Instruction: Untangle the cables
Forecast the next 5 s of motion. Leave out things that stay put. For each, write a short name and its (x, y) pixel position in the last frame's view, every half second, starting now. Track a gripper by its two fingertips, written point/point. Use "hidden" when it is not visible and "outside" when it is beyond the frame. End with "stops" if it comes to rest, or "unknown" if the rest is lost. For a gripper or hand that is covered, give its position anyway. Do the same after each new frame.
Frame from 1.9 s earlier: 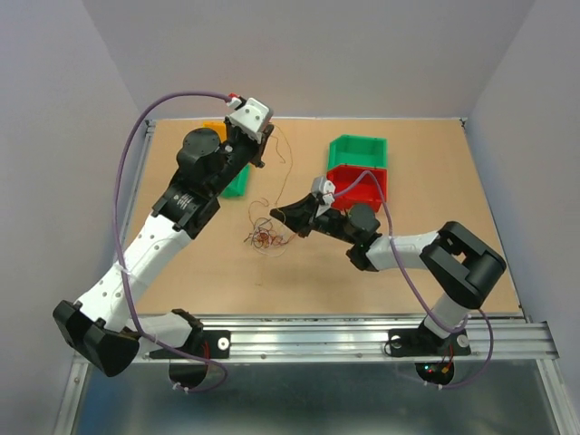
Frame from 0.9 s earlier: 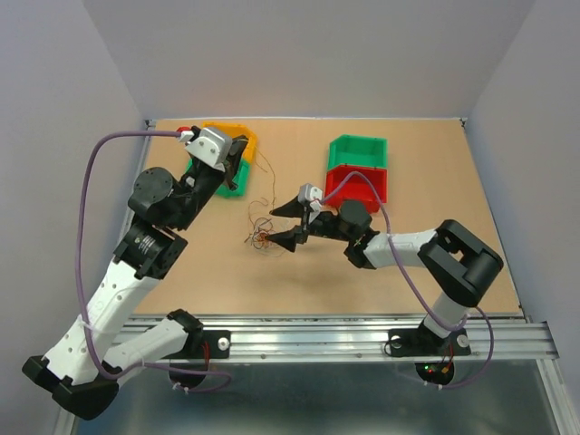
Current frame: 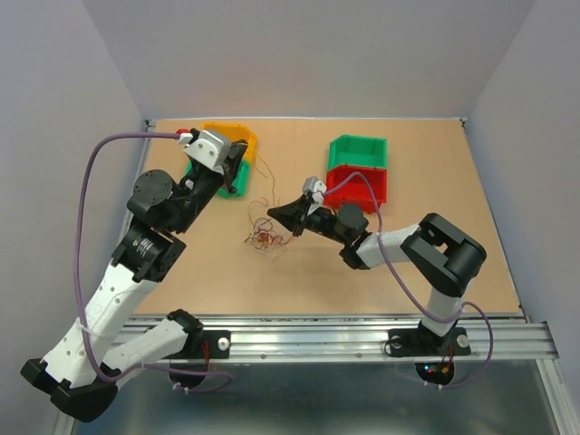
yellow cable: (271, 192) (290, 186) (285, 178) (284, 187) (286, 188) (286, 191) (283, 185) (279, 173) (277, 160) (284, 149) (271, 138)
white cable: (271, 239) (286, 230) stops
robot's left gripper: (246, 141)/(246, 141) (244, 154)/(244, 154) (258, 162)/(269, 169) (224, 143)/(252, 162) (249, 162)/(268, 189) (272, 160)/(287, 184) (284, 171)/(285, 173) (281, 154)/(281, 154) (284, 131)/(284, 131) (276, 133)/(276, 133) (258, 119)/(258, 119)
robot's right gripper: (268, 210)/(268, 210) (319, 206)/(319, 206) (319, 161)/(319, 161) (305, 162)/(305, 162) (298, 161)/(298, 161) (291, 165)/(291, 165) (297, 156)/(297, 156) (314, 154)/(314, 154) (298, 153)/(301, 152) (301, 176)/(329, 156) (301, 178)/(329, 158)

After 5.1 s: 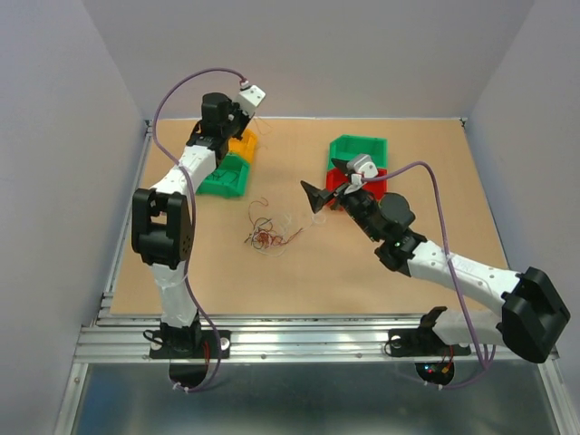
yellow cable: (261, 131) (245, 129) (235, 133) (230, 139) stops
white cable: (286, 230) (286, 230) (286, 230) (286, 230) (286, 230) (286, 230) (286, 230) (286, 230) (285, 232) (290, 220) (293, 203)
red cable: (268, 231) (268, 231) (268, 231) (268, 231) (268, 231) (268, 231) (268, 231) (268, 231) (269, 232) (286, 230) (294, 244)
black cable: (261, 233) (261, 233) (261, 233) (261, 233) (261, 233) (261, 233) (261, 233) (261, 233) (261, 233) (284, 233) (299, 247)
robot's left gripper: (245, 117)/(245, 117) (236, 110)/(236, 110) (218, 111)/(218, 111) (220, 120)/(220, 120) (212, 119)/(223, 134) (211, 120)/(223, 139) (226, 129)/(246, 154) (235, 173)/(260, 191) (222, 164)/(251, 178) (228, 168)/(256, 185) (239, 175)/(263, 196)
robot's right gripper: (301, 180)/(328, 159) (301, 180)/(328, 159) (298, 183)/(324, 162) (297, 185)/(322, 163) (297, 185)/(322, 163) (296, 186)/(321, 164) (279, 196)/(299, 176) (284, 218)/(300, 204) (283, 220)/(287, 216) (292, 200)/(292, 200) (304, 180)/(304, 180)

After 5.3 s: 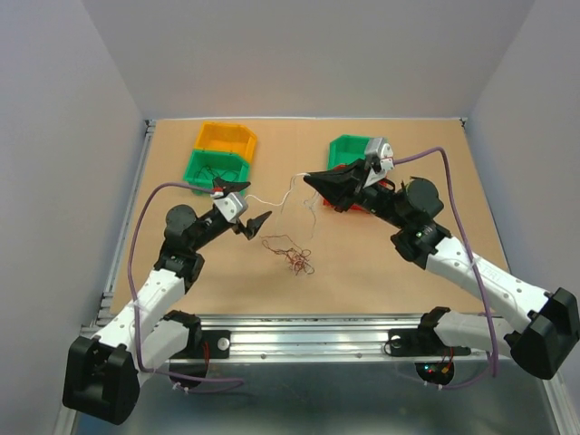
white cable: (292, 195) (291, 170) (290, 163) (281, 159) (281, 143) (278, 129) (293, 92) (326, 65) (324, 88) (326, 102) (343, 108)
red cable: (293, 256) (302, 233) (303, 241) (291, 244) (303, 244) (298, 239) (302, 231) (316, 240) stops
black cable: (298, 259) (309, 230) (309, 233) (296, 236) (304, 235) (299, 230) (301, 223) (307, 234) stops
robot's left gripper: (250, 183)/(271, 210) (267, 185)/(282, 215) (270, 188)/(284, 220) (279, 188)/(289, 204) (279, 188)/(293, 215) (293, 190)/(301, 211) (316, 202)/(318, 208) (316, 210)/(319, 216) (284, 182)/(293, 194) (270, 179)/(281, 189) (270, 180)/(281, 190)
robot's right gripper: (305, 173)/(305, 173) (314, 137)/(314, 137) (308, 127)/(308, 127) (302, 120)/(302, 120) (313, 95)/(313, 95) (302, 97)/(302, 97) (313, 29)/(313, 29) outside (354, 43)/(354, 43) (340, 58)/(340, 58) (362, 72)/(362, 72)

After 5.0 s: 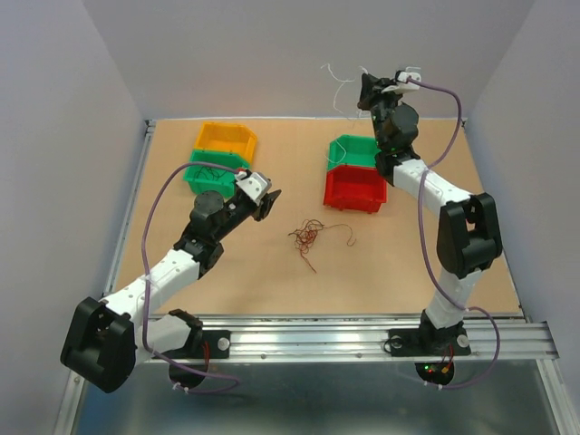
white cable: (344, 109) (359, 114) (388, 109) (388, 113) (367, 139) (359, 150) (353, 150) (356, 154) stops
robot's left gripper: (270, 180)/(281, 190) (270, 180)/(281, 191) (270, 180)/(280, 190) (270, 180)/(280, 190) (270, 181)/(281, 191) (270, 181)/(281, 191) (270, 180)/(281, 191) (270, 180)/(281, 191) (270, 180)/(281, 191) (270, 179)/(285, 194) (281, 186)/(297, 210)
robot's right gripper: (363, 73)/(363, 73) (384, 84)/(384, 84) (421, 77)/(421, 77) (412, 84)/(412, 84) (384, 111)/(384, 111) (370, 135)/(370, 135) (365, 148)/(365, 148) (374, 152)/(374, 152) (379, 143)/(394, 147) (367, 150)/(382, 153) (342, 203)/(364, 200)

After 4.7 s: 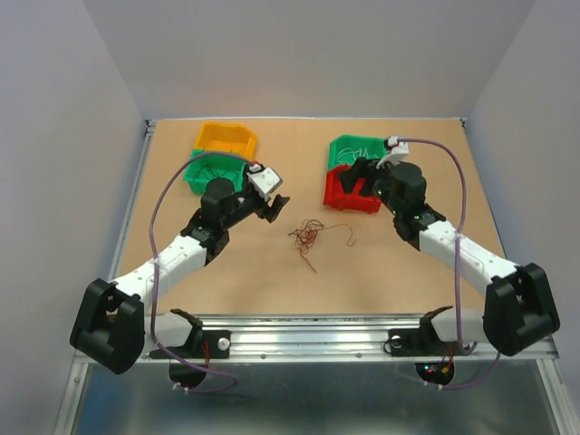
red cable: (315, 238) (315, 238) (314, 239) (304, 244) (302, 234) (284, 218) (278, 214) (276, 211) (231, 189) (218, 179) (235, 184)
black cable: (306, 232) (306, 232) (307, 232) (310, 236) (308, 235) (286, 232) (277, 233) (277, 233) (285, 229) (304, 208) (342, 180)
robot's left gripper: (272, 178)/(290, 198) (290, 189)/(304, 213) (298, 215)/(306, 230) (304, 222)/(304, 222) (297, 204)/(297, 204) (273, 186)/(273, 186) (266, 181)/(266, 181) (266, 182)/(266, 182) (211, 159)/(211, 159) (184, 155)/(184, 155) (206, 156)/(206, 156)
robot's right gripper: (341, 171)/(363, 170) (343, 214)/(363, 210) (352, 216)/(372, 212) (344, 226)/(362, 220) (316, 239)/(328, 228) (295, 228)/(307, 216) (282, 240)/(292, 223) (271, 238)/(277, 225) (282, 226)/(282, 226) (301, 203)/(301, 203) (342, 173)/(342, 173)

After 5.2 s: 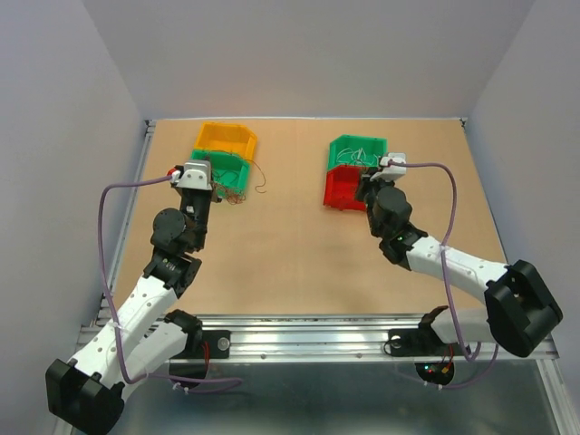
red cable: (236, 187) (237, 188) (248, 190) (203, 168) (200, 170) (193, 167) (208, 162) (196, 169) (214, 195) stops
robot's left gripper: (208, 156)/(208, 156) (215, 157)/(215, 157) (222, 160)/(222, 160) (177, 150)/(177, 150) (161, 148)/(161, 148) (173, 150)/(173, 150) (184, 137)/(184, 137) (171, 138)/(171, 138) (193, 164)/(193, 164) (200, 161)/(200, 161) (199, 160)/(199, 160)
robot's right gripper: (363, 168)/(363, 168) (359, 172)/(382, 174) (324, 192)/(342, 185) (277, 196)/(289, 182) (248, 192)/(257, 174) (252, 194)/(262, 175) (263, 164)/(280, 144) (284, 153)/(303, 141) (317, 158)/(341, 158) (350, 175)/(373, 182) (351, 175)/(373, 182)

